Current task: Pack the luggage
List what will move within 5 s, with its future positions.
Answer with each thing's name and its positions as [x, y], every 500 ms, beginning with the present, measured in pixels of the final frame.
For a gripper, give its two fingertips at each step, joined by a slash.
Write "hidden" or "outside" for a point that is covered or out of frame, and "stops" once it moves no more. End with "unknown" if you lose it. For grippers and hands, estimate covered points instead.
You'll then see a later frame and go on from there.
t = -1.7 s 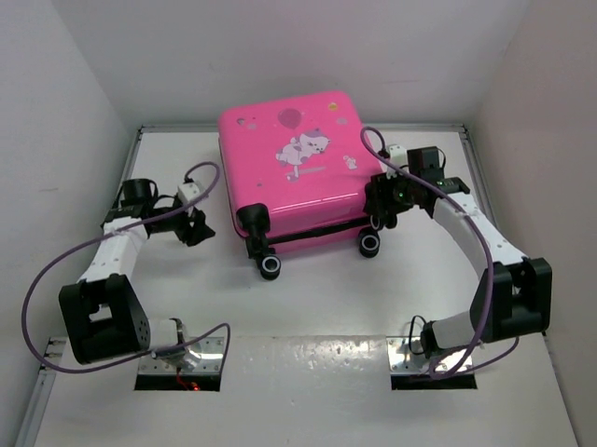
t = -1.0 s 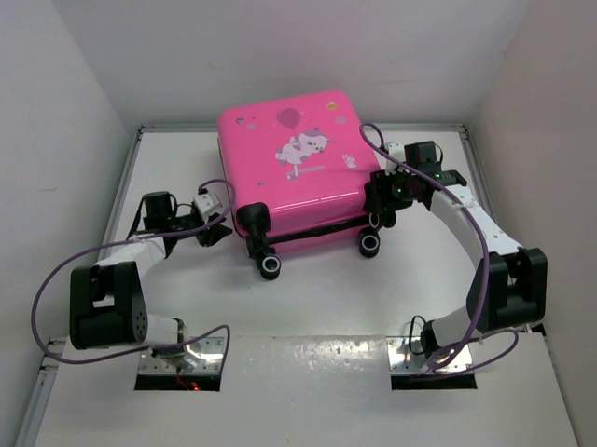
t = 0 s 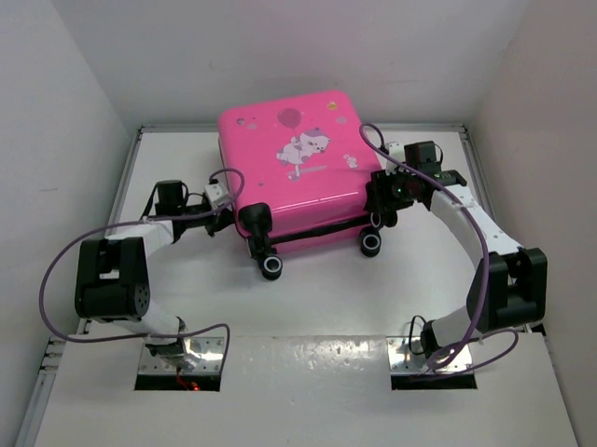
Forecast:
pink hard-shell suitcase: [300, 175] [299, 180] [301, 180] [306, 178] [312, 174] [318, 169] [310, 166] [306, 165] [303, 164] [308, 166] [312, 168]
robot's left gripper: [239, 218]/[239, 218] [241, 238]/[241, 238] [246, 239]/[246, 239] [248, 228]/[248, 228] [248, 221]/[248, 221] [248, 206]/[248, 206] [235, 198]/[235, 198] [230, 228]/[230, 228] [235, 225]/[235, 225] [245, 221]/[245, 221] [252, 221]/[252, 221]
robot's right gripper: [372, 208]/[384, 205] [375, 208]/[387, 204] [383, 205]/[395, 201] [381, 232]/[381, 232] [342, 274]/[342, 274] [303, 248]/[303, 248] [269, 238]/[269, 238] [265, 236]/[265, 236] [259, 233]/[259, 233] [320, 193]/[320, 193] [412, 198]/[412, 198]

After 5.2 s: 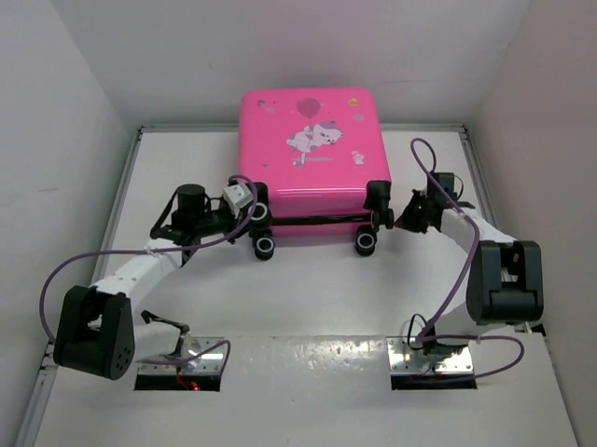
pink hard-shell suitcase: [313, 168] [315, 163] [306, 152] [285, 152] [282, 151] [280, 154] [280, 155] [280, 155] [280, 155] [295, 159] [305, 160]
robot's left gripper: [258, 222]/[258, 222] [263, 221]/[263, 221] [274, 214]/[274, 214] [302, 217]/[302, 217] [309, 218]/[309, 218] [306, 230]/[321, 255] [249, 174]/[282, 193] [148, 151]/[183, 152] [148, 153]/[182, 153] [170, 171]/[201, 175] [214, 165]/[246, 174]
robot's right gripper: [396, 223]/[396, 223] [377, 233]/[377, 233] [362, 225]/[362, 225] [331, 236]/[331, 236] [326, 235]/[326, 235] [336, 223]/[337, 223] [347, 202]/[349, 201] [275, 230]/[275, 230] [278, 251]/[278, 251] [332, 235]/[332, 235] [357, 225]/[362, 223]

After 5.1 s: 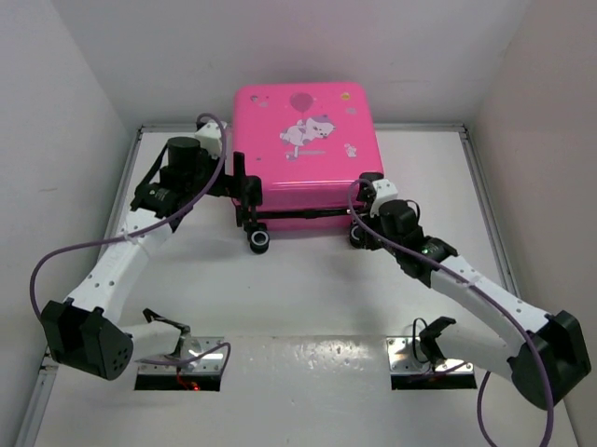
robot's right gripper: [358, 230]/[364, 228] [353, 233]/[363, 233] [349, 226]/[361, 229] [357, 202]/[374, 199] [375, 201]/[398, 198] [368, 203]/[392, 198] [372, 197]/[383, 195] [374, 181]/[388, 175] [382, 190]/[396, 184] [381, 182]/[406, 175] [386, 197]/[401, 191]

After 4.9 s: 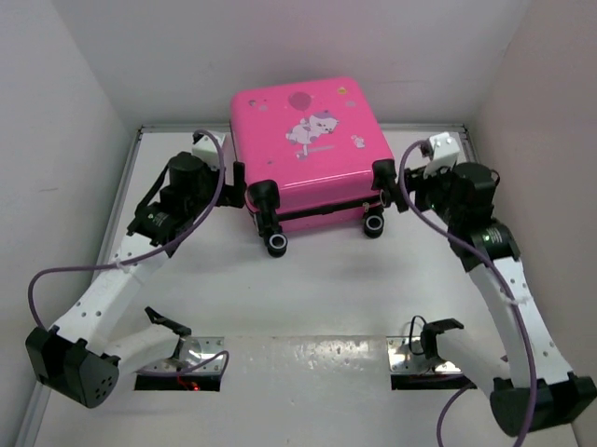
robot's left gripper: [210, 176]/[245, 183] [220, 196]/[251, 204] [222, 196]/[254, 204] [223, 199]/[254, 205] [225, 198]/[256, 203] [226, 199]/[258, 205] [228, 200]/[259, 206] [228, 200]/[259, 206] [231, 202]/[260, 209] [247, 213]/[278, 219] [252, 212]/[285, 213]
robot's right gripper: [393, 185]/[418, 177] [367, 269]/[375, 263] [366, 233]/[374, 229] [367, 225]/[375, 222] [362, 214]/[370, 212] [359, 210]/[366, 209] [361, 208]/[367, 206] [363, 206]/[364, 206] stops

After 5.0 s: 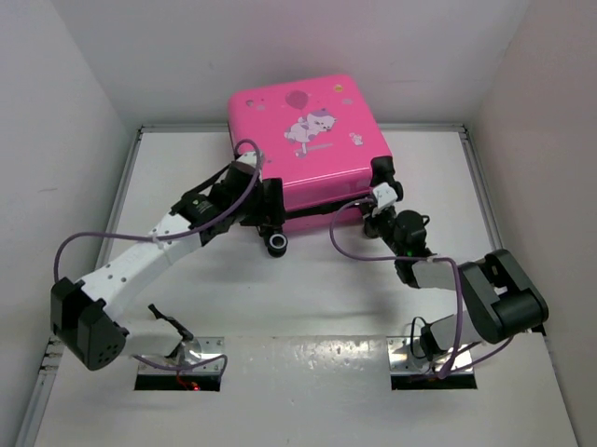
pink hard-shell suitcase: [308, 156] [312, 156] [311, 156] [309, 156] [303, 156] [297, 153] [291, 153] stops
robot's left gripper: [252, 212]/[285, 213] [257, 208]/[272, 205] [253, 206]/[270, 203] [246, 203]/[262, 200] [228, 194]/[243, 194] [211, 179]/[226, 185] [177, 172]/[205, 186] [242, 154]/[270, 172] [304, 198]/[334, 212] [304, 209]/[334, 219] [314, 212]/[333, 221]
robot's right gripper: [361, 205]/[361, 205] [359, 204]/[359, 204] [369, 208]/[369, 208] [386, 209]/[386, 209] [388, 196]/[388, 196] [380, 177]/[380, 177] [377, 152]/[377, 152] [371, 156]/[371, 156] [371, 153]/[371, 153] [372, 153]/[372, 153] [372, 158]/[372, 158]

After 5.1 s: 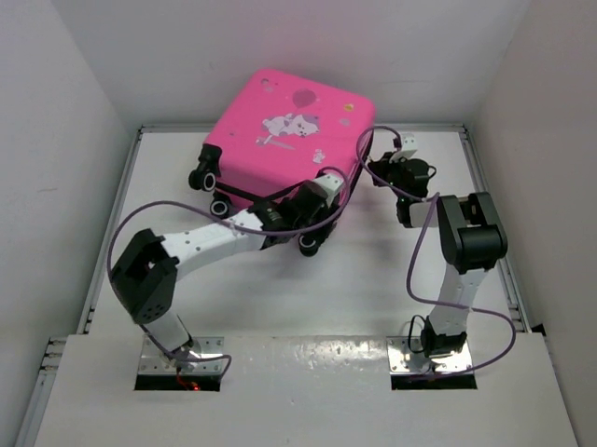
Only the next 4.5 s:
pink hard-shell suitcase: [288, 155] [289, 164] [294, 170] [297, 172] [297, 172] [294, 176] [290, 178] [287, 174] [284, 168] [283, 166]
robot's left gripper: [307, 217]/[325, 228] [249, 250]/[249, 250] [276, 207]/[291, 239] [283, 230]/[296, 248] [283, 232]/[294, 244] [263, 229]/[271, 245] [233, 229]/[237, 246] [216, 216]/[217, 233] [204, 191]/[203, 207] [202, 184]/[201, 200]
robot's right gripper: [372, 163]/[372, 163] [369, 200]/[369, 200] [368, 206]/[368, 206] [368, 206]/[368, 206] [368, 206]/[368, 206] [370, 210]/[370, 210] [369, 225]/[369, 225] [380, 220]/[380, 220] [371, 188]/[371, 188] [366, 154]/[366, 154]

